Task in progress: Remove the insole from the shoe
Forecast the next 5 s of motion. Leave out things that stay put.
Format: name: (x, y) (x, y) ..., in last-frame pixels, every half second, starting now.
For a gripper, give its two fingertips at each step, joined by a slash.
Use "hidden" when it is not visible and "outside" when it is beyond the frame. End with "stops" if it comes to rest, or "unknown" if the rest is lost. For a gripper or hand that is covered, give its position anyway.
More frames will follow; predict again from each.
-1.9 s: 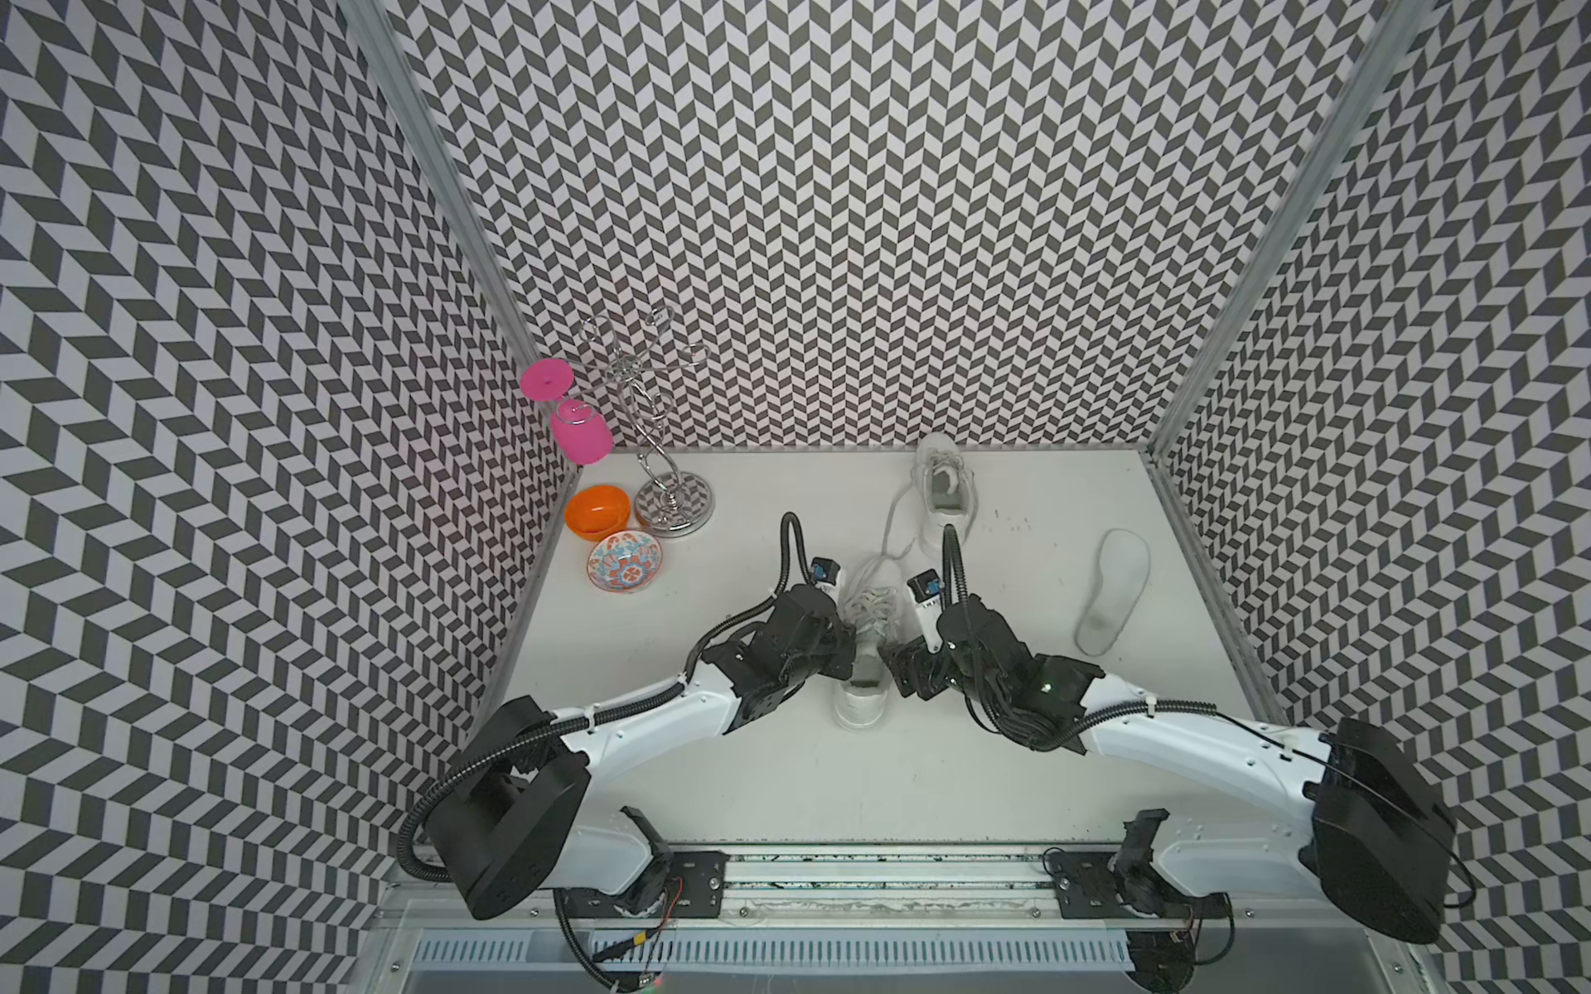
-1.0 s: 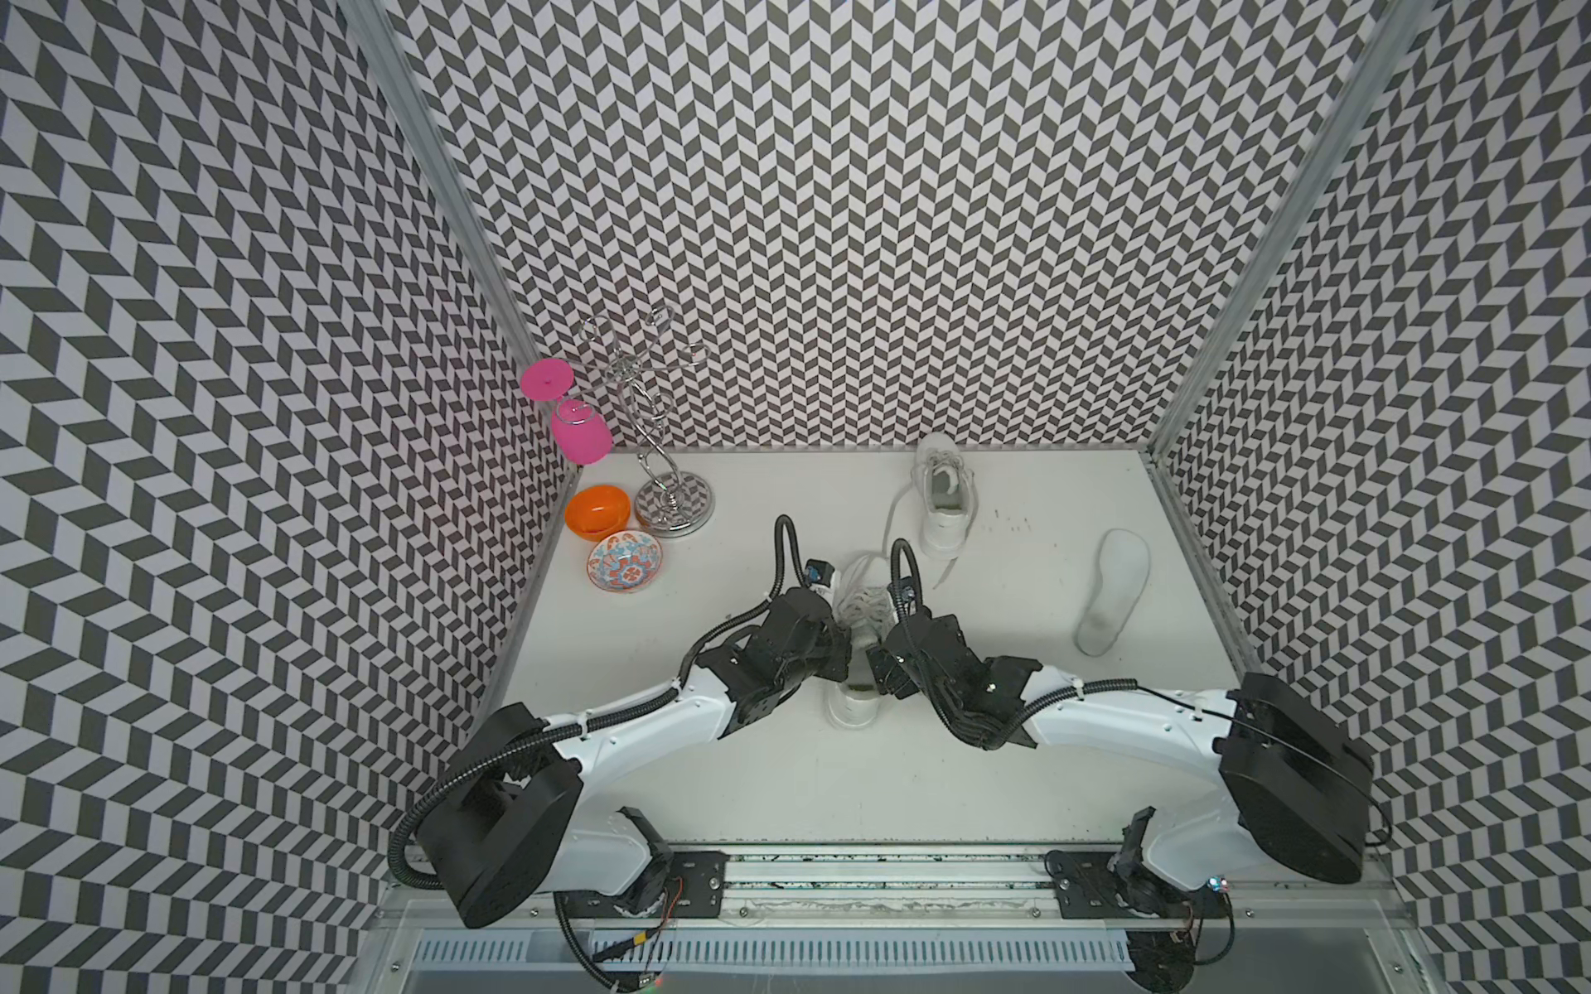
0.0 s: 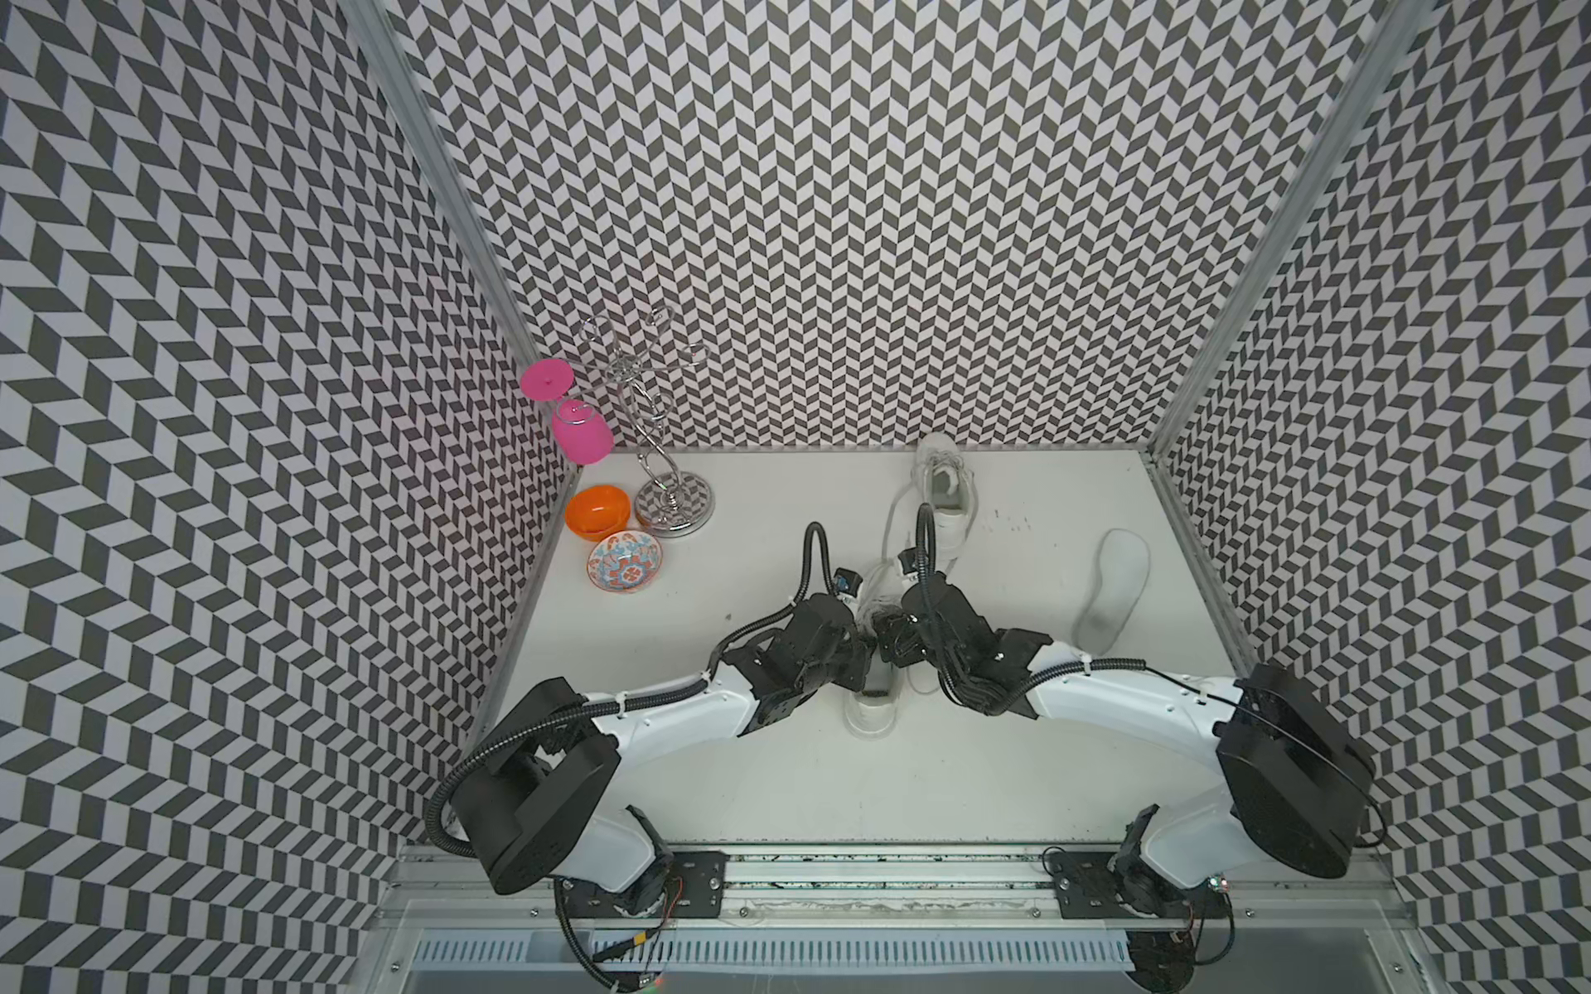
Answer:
robot's left gripper: (858, 639)/(878, 646) (856, 633)/(883, 642) (861, 625)/(867, 627) (845, 623)/(850, 624) (850, 634)/(856, 635) (844, 638)/(850, 639) (843, 639)/(848, 640) (846, 640)/(851, 641) (861, 638)/(866, 640) (870, 638)/(876, 640) (857, 641)/(862, 642)
robot's right gripper: (873, 618)/(918, 604) (875, 618)/(920, 606) (883, 625)/(929, 614) (876, 650)/(899, 641) (862, 656)/(888, 651) (855, 645)/(879, 642) (857, 638)/(868, 637) (869, 638)/(872, 637) (883, 635)/(885, 635) (894, 637)/(896, 637) (877, 641)/(898, 640)

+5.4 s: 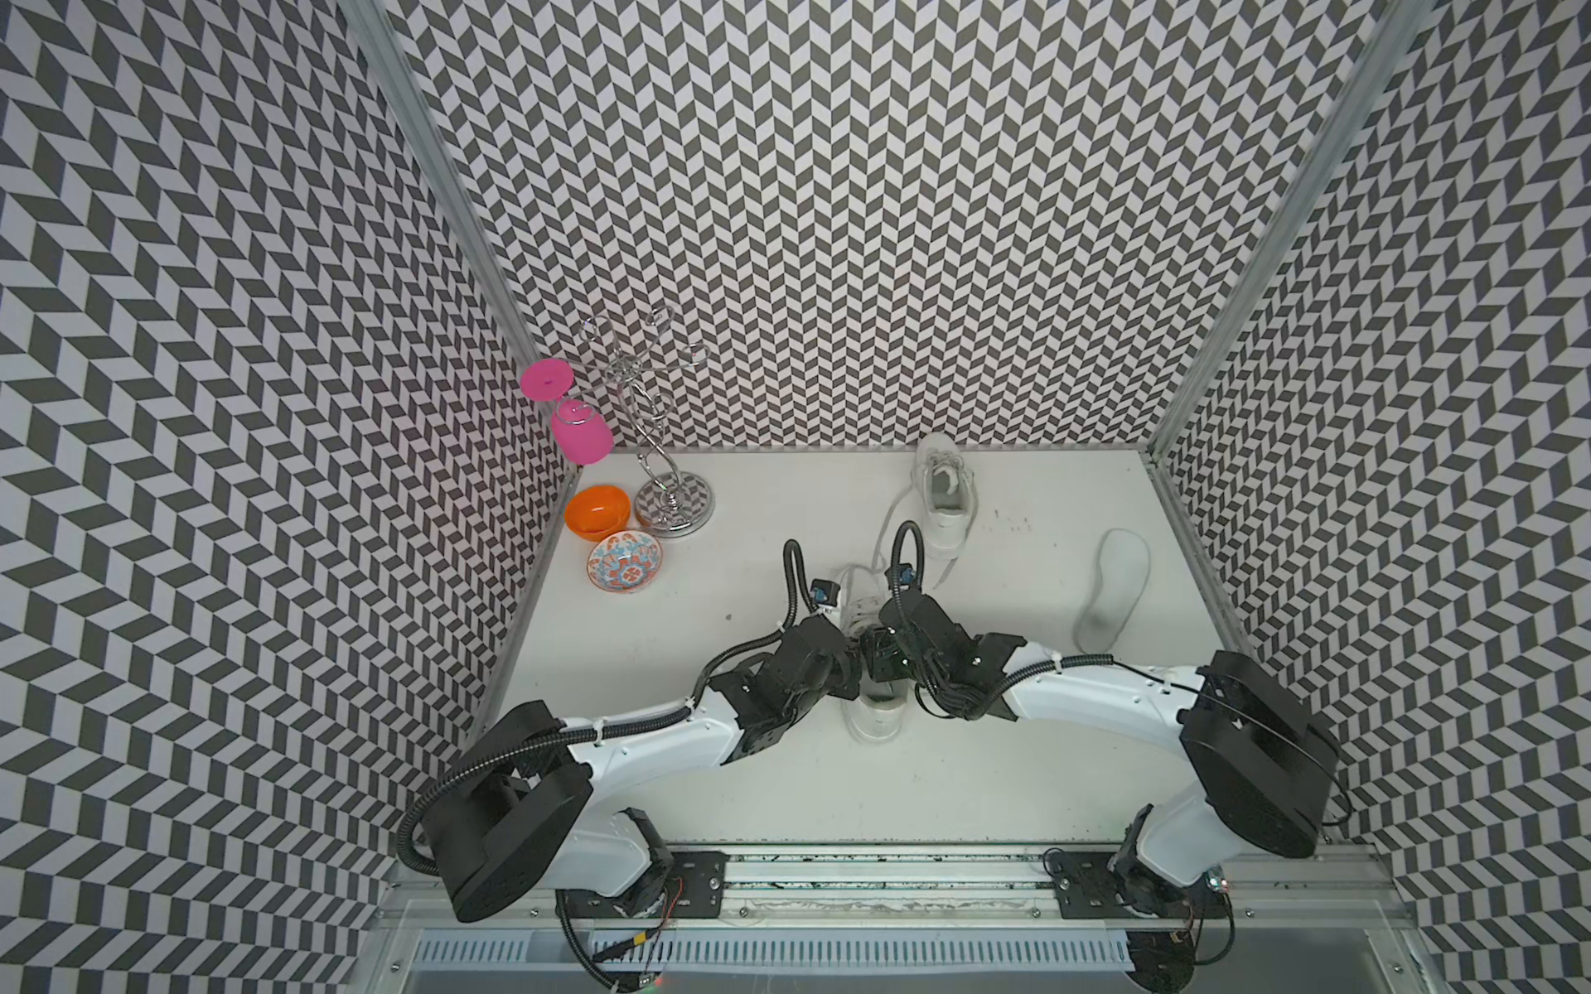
robot's right gripper: (863, 639)/(886, 636) (857, 641)/(881, 638) (847, 641)/(874, 636) (841, 646)/(857, 642) (862, 647)/(864, 647) (882, 643)/(884, 643) stops

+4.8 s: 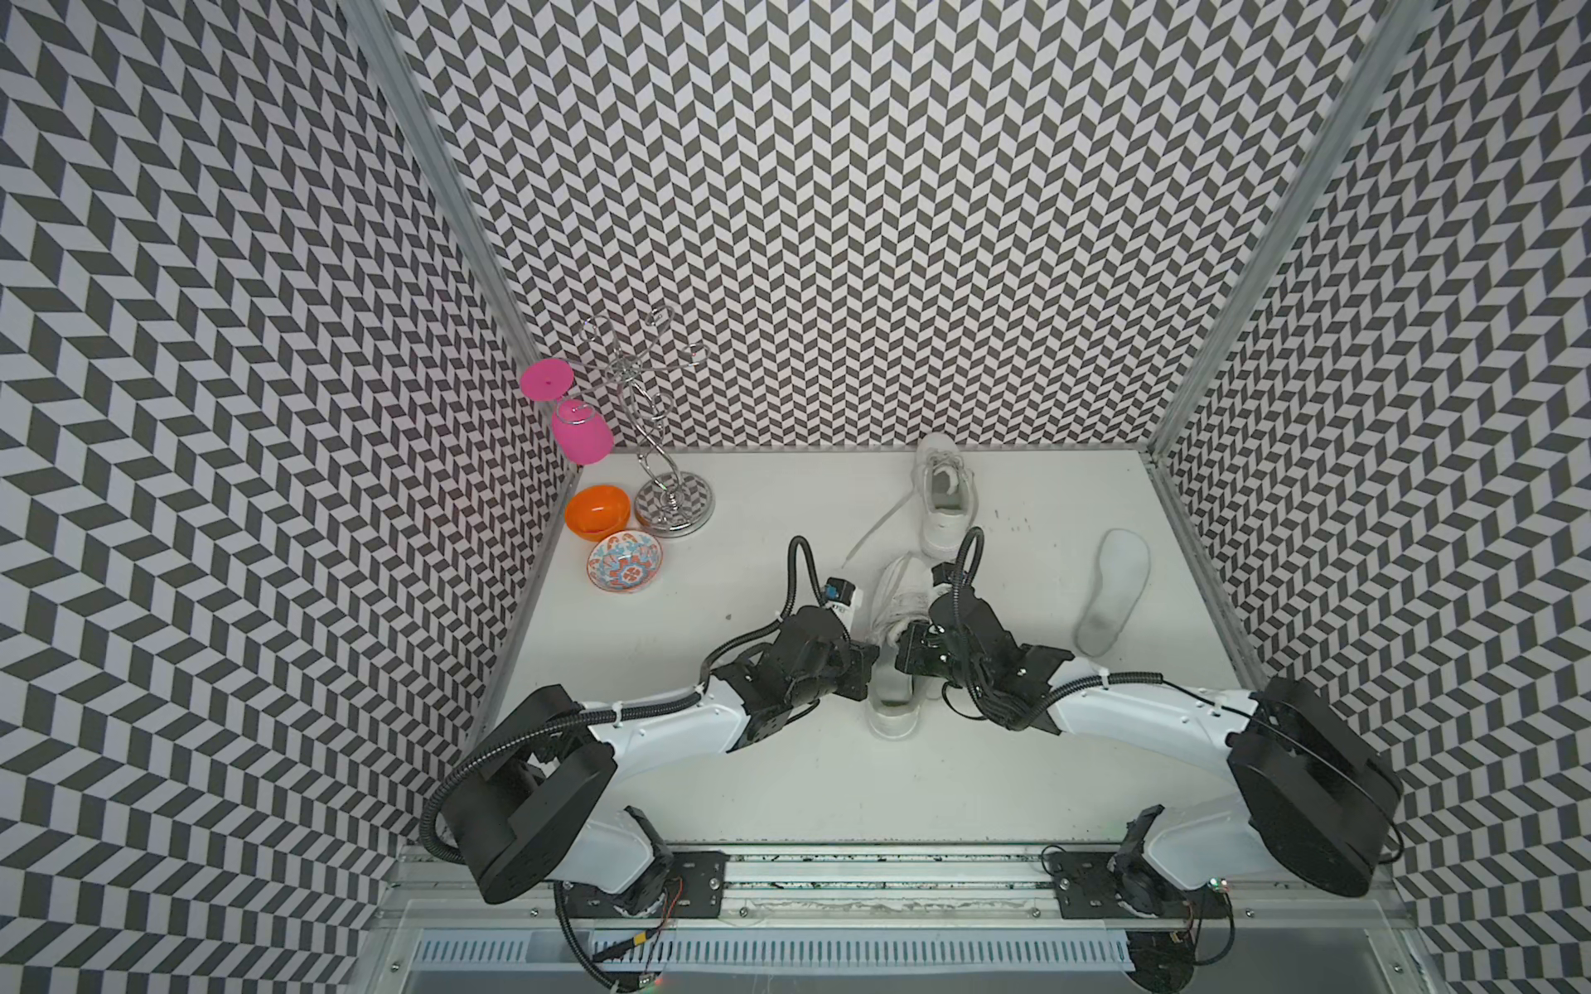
white sneaker: (900, 646) (910, 636) (915, 631) (915, 624) (890, 615) (850, 591) (849, 549) (849, 509) (861, 497) stops
white insole: (900, 651) (907, 641) (912, 636) (914, 629) (902, 625) (902, 591) (960, 590) (1012, 589) (1023, 597) (1030, 596) (1039, 577)
robot's left gripper: (870, 650)/(874, 651) (873, 641)/(877, 642) (873, 632)/(877, 633) (872, 624)/(876, 625) (839, 615)/(843, 616) (803, 591)/(808, 590) (804, 557)/(808, 557) (828, 504)/(832, 504) (842, 483)/(846, 483) (832, 482)/(861, 480) (777, 493)/(831, 479)
robot's right gripper: (890, 636)/(892, 636) (898, 634)/(900, 635) (898, 632)/(900, 632) (904, 625)/(906, 626) (892, 617)/(893, 617) (919, 587)/(921, 587) (1000, 572)/(1002, 572) (1023, 584)/(1025, 585) (1035, 590)/(1037, 591) (1043, 591)/(1045, 592) (1054, 566)/(1056, 567)

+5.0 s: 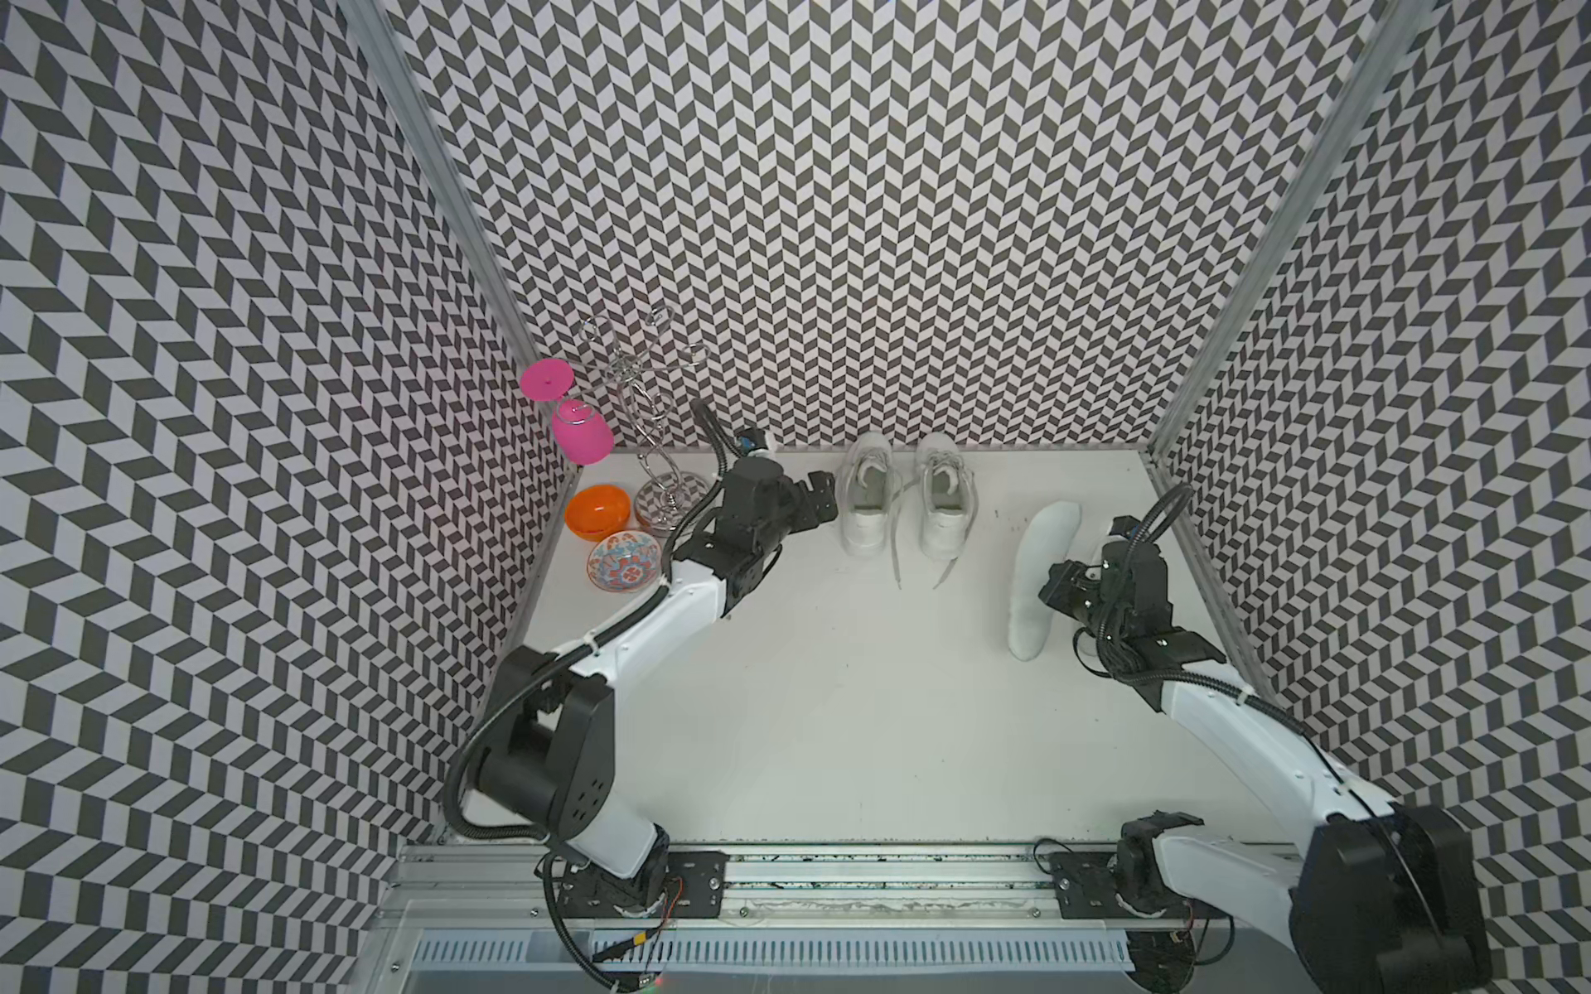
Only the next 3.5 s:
robot's left gripper: (780, 493)/(833, 479) (773, 587)/(831, 582) (745, 603)/(805, 602) (737, 602)/(798, 600) (736, 609)/(797, 605) (694, 578)/(758, 558) (629, 586)/(693, 569) (625, 582)/(691, 573)
robot's right gripper: (1053, 568)/(1055, 569) (1054, 558)/(1055, 559) (1055, 576)/(1057, 577) (1053, 578)/(1074, 592) (1057, 542)/(1099, 569) (1088, 523)/(1146, 551) (1088, 560)/(1152, 582) (1055, 578)/(1119, 585)

